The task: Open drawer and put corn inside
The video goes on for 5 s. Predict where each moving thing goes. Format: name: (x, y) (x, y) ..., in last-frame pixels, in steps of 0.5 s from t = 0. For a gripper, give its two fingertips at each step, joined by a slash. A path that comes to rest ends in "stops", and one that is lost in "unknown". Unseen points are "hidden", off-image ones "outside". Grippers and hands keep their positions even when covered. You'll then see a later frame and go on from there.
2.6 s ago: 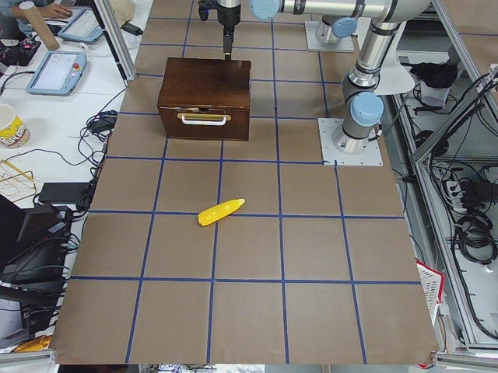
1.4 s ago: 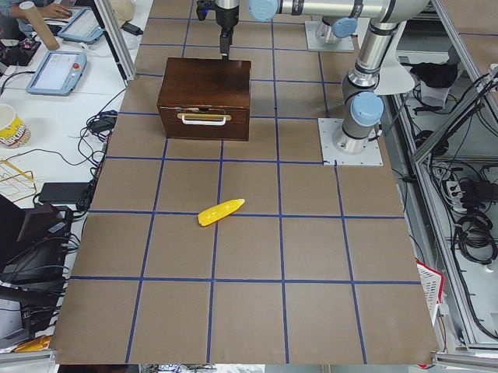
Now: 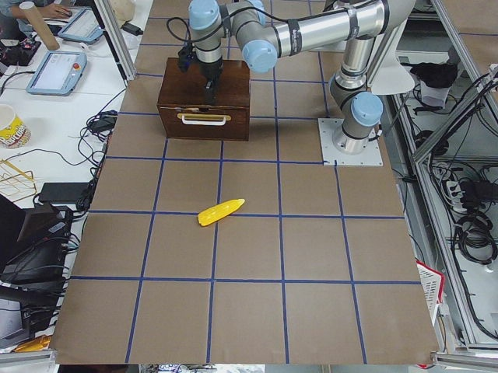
black robot gripper: (211, 104)/(209, 99) (202, 131)/(201, 125) (201, 137)/(201, 131) (201, 141)/(201, 135) (202, 144)/(202, 139) (201, 146)/(201, 141) (200, 147)/(200, 142) (199, 148)/(199, 143) (199, 149)/(199, 144) (199, 154)/(199, 148) (200, 159)/(200, 153)

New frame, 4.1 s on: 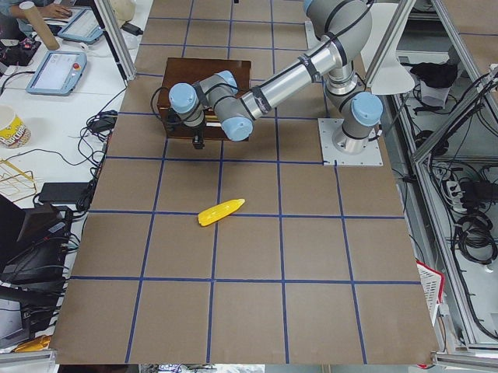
wooden drawer with white handle: (204, 116) (204, 118) (204, 121) (204, 123) (203, 126) (203, 128) stops
black robot gripper: (198, 149)/(198, 144) (199, 154)/(199, 149) (200, 159)/(200, 154) (200, 164)/(200, 159) (201, 168)/(201, 163) (202, 172)/(202, 167) (203, 175)/(203, 170) (204, 177)/(204, 171) (204, 186)/(203, 180) (203, 200)/(202, 193) (203, 214)/(202, 206)

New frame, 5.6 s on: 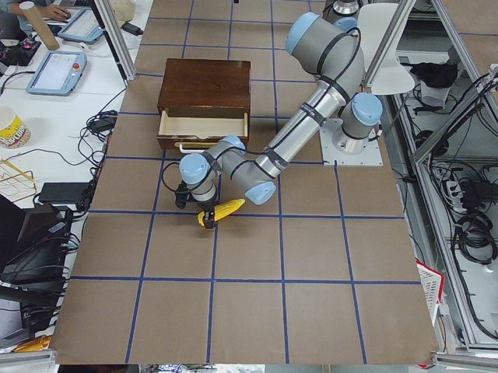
yellow corn cob: (219, 211) (219, 211) (219, 211) (218, 210) (214, 206) (212, 184) (212, 153) (212, 121) stops
black robot gripper: (209, 228)/(209, 214) (208, 226)/(208, 214) (208, 224)/(207, 213) (206, 220)/(206, 210) (203, 214)/(203, 204) (202, 190)/(202, 181) (202, 157)/(202, 148) (202, 124)/(202, 116) stops

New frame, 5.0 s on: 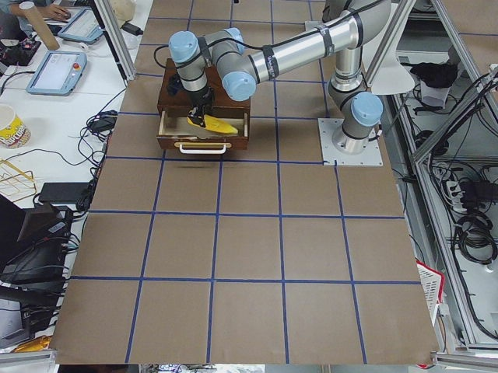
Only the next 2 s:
black robot gripper: (202, 127)/(202, 118) (202, 115)/(202, 106) (202, 102)/(203, 94) (210, 84)/(210, 76) (223, 61)/(224, 55)

